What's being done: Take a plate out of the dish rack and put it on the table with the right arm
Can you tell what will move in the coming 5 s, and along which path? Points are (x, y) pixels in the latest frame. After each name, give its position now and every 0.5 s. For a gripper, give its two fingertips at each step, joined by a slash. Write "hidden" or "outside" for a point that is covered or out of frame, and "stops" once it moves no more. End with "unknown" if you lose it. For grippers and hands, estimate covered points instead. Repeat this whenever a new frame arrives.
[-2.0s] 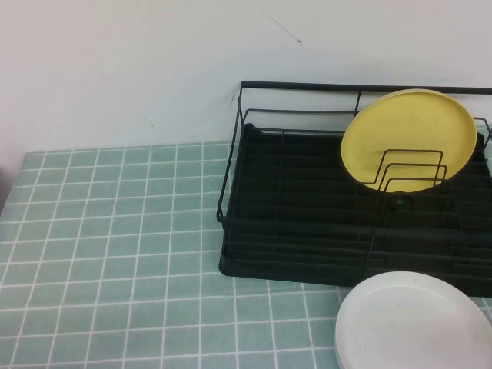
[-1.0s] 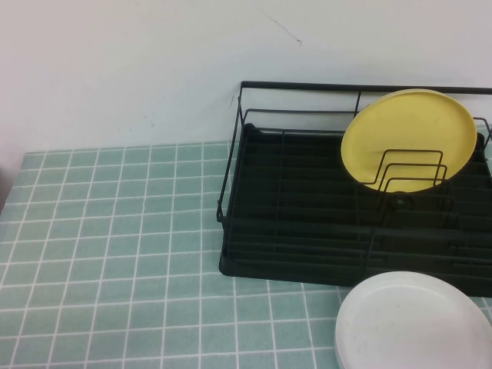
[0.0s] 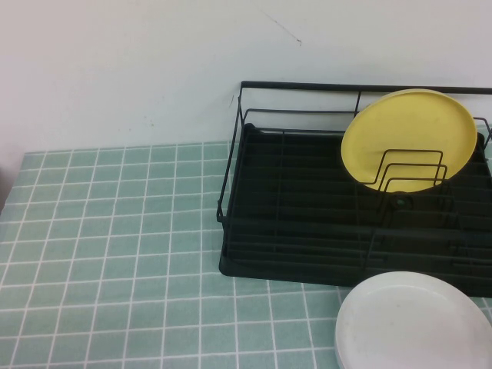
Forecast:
yellow plate: (409, 141) (409, 141) (409, 141) (409, 141) (409, 140) (409, 139) (421, 130) (455, 114) (478, 142) (450, 303) (421, 307)
right gripper: outside outside outside (471, 123)/(479, 111) (446, 105)/(462, 82) (434, 108)/(445, 91) (434, 108)/(441, 101) outside outside outside (474, 312)/(479, 319)

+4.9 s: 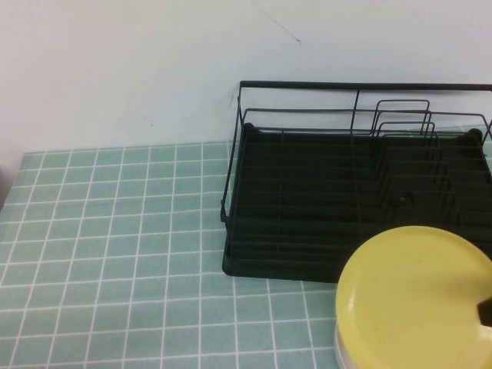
yellow plate: (424, 307) (408, 306) (406, 310) (412, 315) (417, 321) (414, 330) stops
right gripper: (478, 312)/(483, 319) (459, 313)/(464, 320) (459, 317)/(464, 324) (465, 324)/(471, 331) (470, 329)/(476, 336) outside outside outside outside outside outside

